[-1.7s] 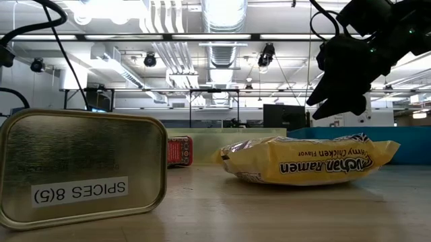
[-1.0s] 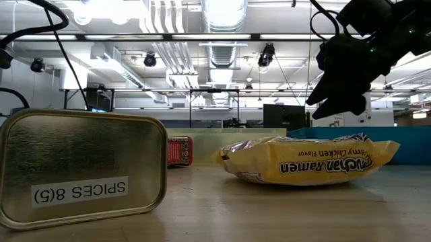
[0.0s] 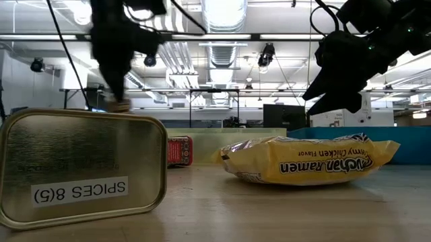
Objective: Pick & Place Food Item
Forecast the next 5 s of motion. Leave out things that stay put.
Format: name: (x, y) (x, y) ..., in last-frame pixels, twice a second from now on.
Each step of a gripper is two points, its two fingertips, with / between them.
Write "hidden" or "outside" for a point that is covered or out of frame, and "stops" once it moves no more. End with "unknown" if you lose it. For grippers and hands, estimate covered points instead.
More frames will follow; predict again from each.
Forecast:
small jar with tan lid: (119, 116) (124, 119) (130, 122) hidden hidden hidden hidden hidden hidden hidden hidden
robot's left gripper: (121, 103)/(121, 101) (131, 108)/(138, 106) (128, 111)/(135, 109) (131, 130)/(137, 129) (123, 138)/(128, 138) (123, 143)/(128, 143) (121, 144)/(126, 144) (118, 146)/(123, 147) (116, 146)/(123, 147) (109, 145)/(121, 148) (117, 132)/(131, 132)

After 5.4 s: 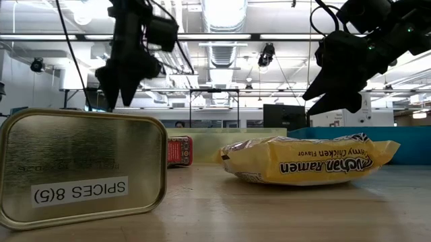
robot's left gripper: (112, 109)/(126, 107) (78, 81)/(83, 64) outside outside outside outside outside outside outside outside outside

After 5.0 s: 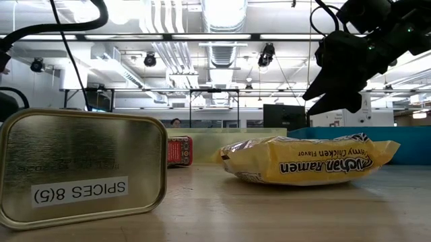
yellow ramen packet: hidden hidden hidden hidden hidden hidden (106, 59) (169, 59) (194, 69) (204, 101) (209, 128)
robot's left gripper: outside outside outside outside outside (32, 35)/(32, 35) (117, 15)/(117, 15) (176, 27)/(176, 27) (194, 39)/(194, 39) (207, 66)/(207, 66) (211, 110)/(211, 110)

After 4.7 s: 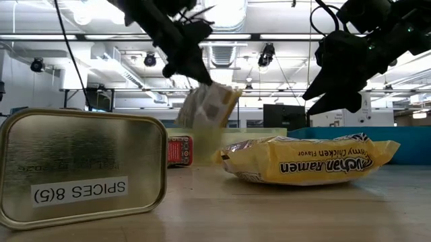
yellow ramen packet: (207, 114) (210, 138) stops
robot's left gripper: (210, 83)/(210, 83) (211, 116)/(211, 116) (210, 115)/(210, 115) (208, 115)/(213, 113) (212, 104)/(226, 95) (210, 85)/(220, 69) (192, 73)/(212, 53) (197, 92)/(214, 66) (226, 40)/(210, 35) (249, 87)/(226, 113) (256, 118)/(225, 158)

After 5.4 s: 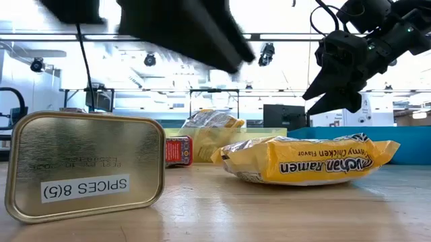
patterned spice tin with gold base: (85, 166) (85, 166) (85, 166) (85, 166) (85, 166) (85, 166) (83, 166) (83, 166) (83, 166) (121, 163) (124, 161)
robot's left gripper: (253, 62)/(238, 75) (156, 38)/(79, 15) (165, 28)/(89, 1) (183, 40)/(148, 31) (164, 46)/(99, 21) (162, 60)/(54, 18) (137, 128)/(4, 112) (145, 127)/(8, 116) (143, 153)/(7, 155) (167, 143)/(58, 144) (158, 143)/(83, 138)

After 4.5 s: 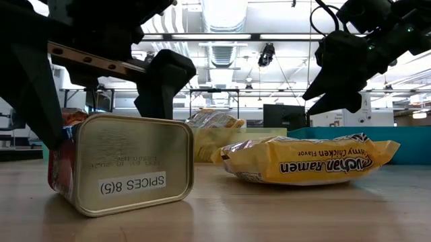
patterned spice tin with gold base: (121, 163) (124, 161) (136, 161) (149, 157) (158, 144) (170, 107) (184, 58) (198, 9) (200, 3) stops
robot's left gripper: (167, 143)/(58, 144) (158, 143)/(83, 138) (164, 143)/(92, 141) (176, 138)/(120, 137) (180, 135)/(148, 121) (177, 107)/(170, 67) (184, 62)/outside (182, 26)/outside outside (186, 0)/outside (188, 2)/outside
robot's right gripper: (304, 100)/(308, 114) (304, 100)/(308, 113) (304, 100)/(308, 113) (304, 100)/(308, 113) (304, 100)/(308, 114) (304, 100)/(308, 113) (304, 100)/(308, 114) (304, 100)/(308, 114) (303, 99)/(308, 113) (283, 62)/(288, 83) outside

